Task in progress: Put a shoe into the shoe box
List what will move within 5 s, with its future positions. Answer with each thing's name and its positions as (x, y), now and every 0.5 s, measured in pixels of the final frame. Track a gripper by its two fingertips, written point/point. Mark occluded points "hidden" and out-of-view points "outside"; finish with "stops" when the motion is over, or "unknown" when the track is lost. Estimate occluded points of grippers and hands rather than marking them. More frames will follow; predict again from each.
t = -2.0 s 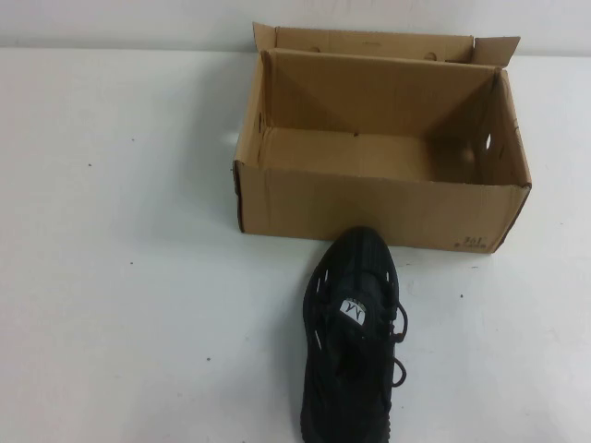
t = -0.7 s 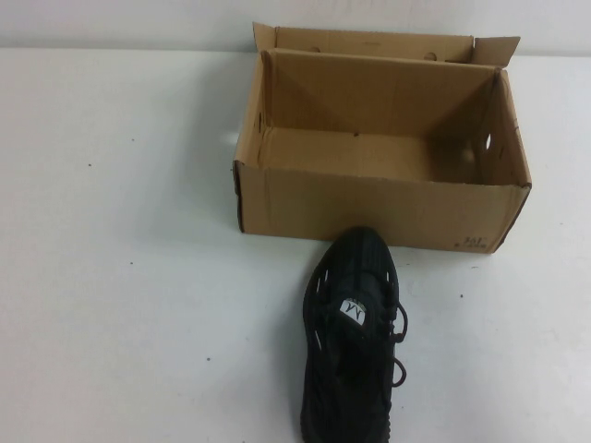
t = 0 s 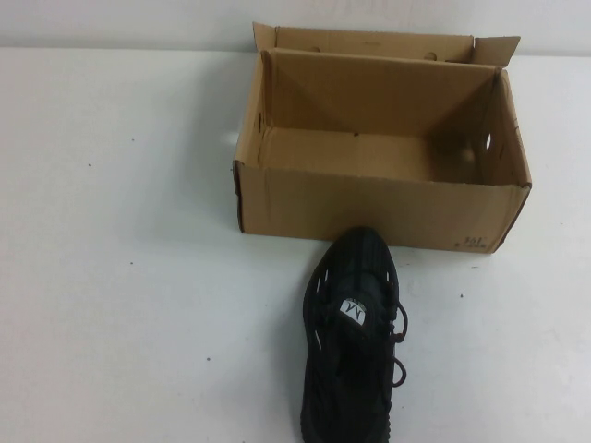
black sneaker: (350, 340) (350, 340) (350, 340) (350, 340) (350, 340) (350, 340) (308, 312) (252, 273) (233, 256) (212, 241) (197, 232)
robot's left gripper: outside outside outside outside outside outside outside outside/(57, 340) (103, 240)/(152, 293) (110, 227)/(157, 277) (146, 221)/(158, 232)
robot's right gripper: outside outside outside (468, 291)/(468, 290) (351, 324)/(373, 282) (350, 338)/(365, 300) (336, 308)/(338, 306) (288, 200)/(290, 199) (272, 183)/(275, 182) (241, 181)/(243, 180) (203, 181)/(205, 181)

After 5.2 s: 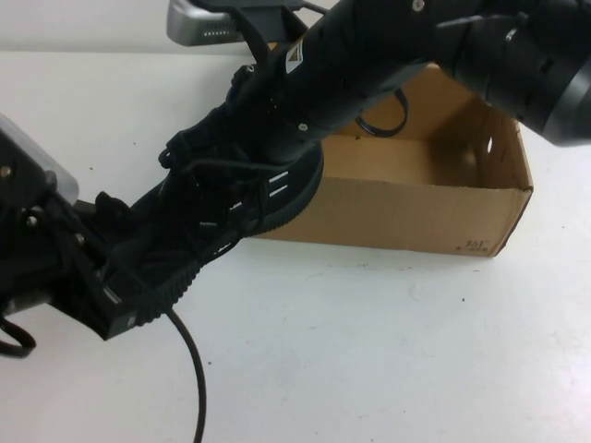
black sneaker: (199, 231) (217, 263) (231, 274) (232, 243) (252, 218) (297, 182) (342, 146) (374, 119) (380, 144) (376, 146) (375, 147)
robot's left gripper: (151, 217)/(156, 223) (171, 240)/(175, 245) (173, 230)/(176, 236) (173, 194)/(175, 201) (173, 198)/(175, 205) (172, 160)/(195, 199) (135, 79)/(155, 84) (134, 105)/(135, 105) (135, 122)/(136, 122) (123, 173)/(123, 173) (53, 146)/(53, 146)
robot's right gripper: (197, 176)/(201, 175) (145, 180)/(188, 121) (326, 114)/(351, 51) (297, 189)/(310, 127) (252, 230)/(257, 210) (258, 233)/(259, 229) (355, 118)/(356, 116) (376, 98)/(378, 96) (375, 123)/(378, 119) (373, 59)/(377, 55) outside

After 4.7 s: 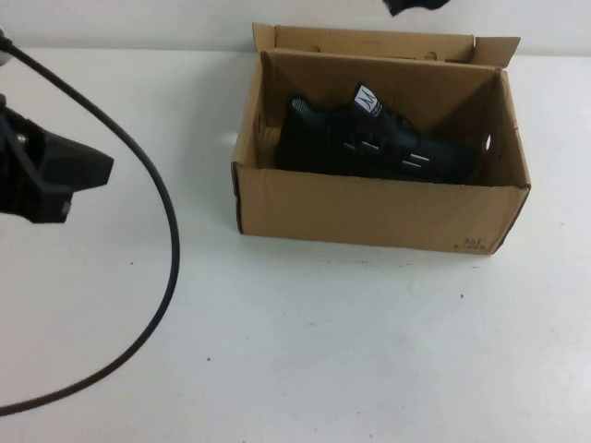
robot's left gripper: (108, 165)/(108, 165) (15, 217)/(16, 217) outside outside outside outside outside outside outside stops
robot's right gripper: outside outside outside outside outside outside outside (586, 398)/(586, 398) (581, 409)/(581, 409) outside outside

